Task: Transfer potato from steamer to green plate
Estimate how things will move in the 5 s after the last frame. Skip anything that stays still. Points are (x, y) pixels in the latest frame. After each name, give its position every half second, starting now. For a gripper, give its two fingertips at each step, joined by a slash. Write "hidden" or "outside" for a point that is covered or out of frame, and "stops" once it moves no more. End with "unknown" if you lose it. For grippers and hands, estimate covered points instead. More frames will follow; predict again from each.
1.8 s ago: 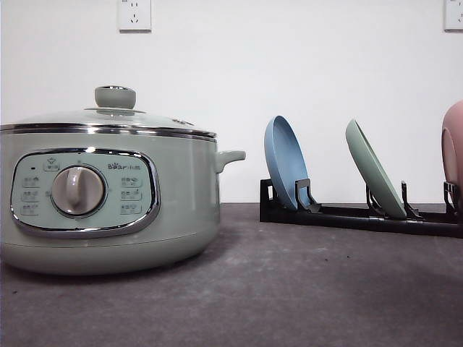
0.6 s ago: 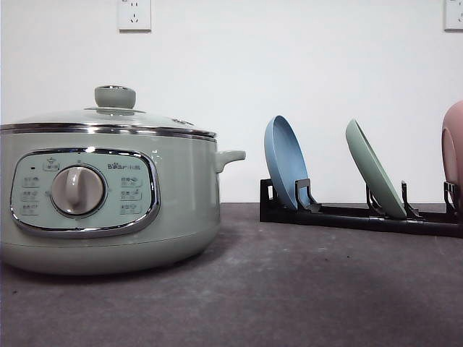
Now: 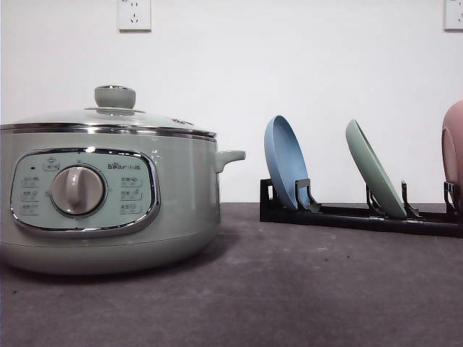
green plate: (376, 169) (376, 169) (376, 169) (376, 169) (376, 169) (376, 169) (376, 169) (376, 169) (376, 169) (374, 162) (378, 79)
right gripper: outside outside outside outside outside (354, 8)/(394, 33) (335, 88)/(374, 107) (335, 125)/(364, 135) (346, 129)/(358, 131) (346, 123)/(355, 122) (346, 36)/(354, 35)

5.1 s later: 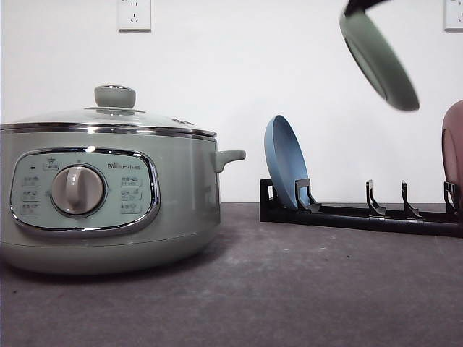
green plate: (379, 59) (380, 67) (374, 138) (366, 223) (359, 262) (354, 282) stops
left gripper: outside outside outside outside outside outside outside outside outside (73, 20)/(124, 0) (78, 40)/(127, 24)
right gripper: (347, 15)/(354, 14) (339, 27)/(349, 21) (336, 115)/(346, 109) (329, 220)/(338, 211) (307, 269)/(327, 245) (295, 293)/(321, 262) outside outside outside outside outside

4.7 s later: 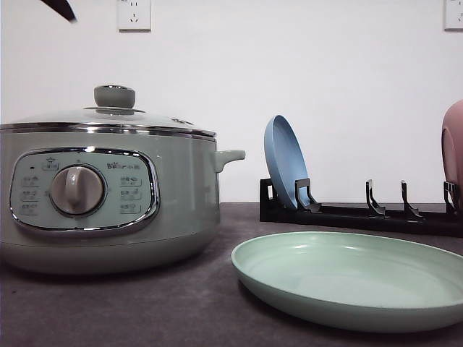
glass steamer lid: (109, 117) (109, 117) (109, 117) (108, 117) (107, 116) (84, 98) (52, 74) (21, 50) (13, 45) stops
left gripper: (73, 20)/(124, 0) (82, 53)/(129, 39) (90, 86)/(134, 78) (96, 106)/(136, 103) (98, 106)/(133, 104) outside outside outside outside outside outside
right gripper: outside outside outside outside outside outside outside outside (174, 4)/(215, 30) (117, 69)/(163, 93) (104, 135)/(151, 145)

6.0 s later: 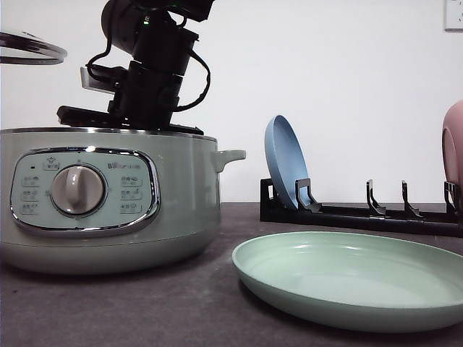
glass steamer lid: (12, 46) (14, 44) (16, 43) (21, 40) (31, 36) (36, 33) (40, 32) (48, 32) (75, 47) (99, 87) (107, 107)
brown potato: hidden hidden hidden (247, 13) (330, 47) (356, 140) (364, 239) (360, 256) stops
left gripper: outside outside outside outside (0, 10)/(14, 5) (0, 9)/(20, 4) (0, 7)/(28, 3) (8, 7)/(43, 3) (46, 21)/(89, 19) (81, 66)/(121, 65) (96, 94)/(132, 92)
right gripper: (101, 187)/(137, 191) outside outside outside (316, 57)/(376, 48) (323, 140)/(382, 134) (329, 234)/(388, 233) (321, 226)/(388, 235) (316, 105)/(382, 125) (333, 55)/(397, 76) (339, 53)/(403, 73)

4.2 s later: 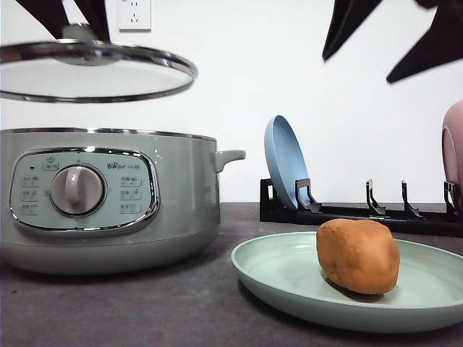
glass steamer lid: (88, 68) (106, 100) (108, 112) (108, 114) stops
left gripper: (64, 40)/(106, 41) (93, 82)/(130, 80) (97, 102)/(132, 99) (98, 104)/(134, 102) (100, 106)/(135, 104) (101, 107)/(135, 106) outside outside outside outside outside
right gripper: (325, 59)/(389, 80) (339, 53)/(403, 73) (339, 53)/(403, 73) (340, 54)/(404, 73) (341, 54)/(405, 73) (341, 56)/(405, 75) (338, 59)/(400, 85) (334, 63)/(395, 95) (341, 70)/(389, 99) (358, 80)/(378, 94) (365, 84)/(373, 90)

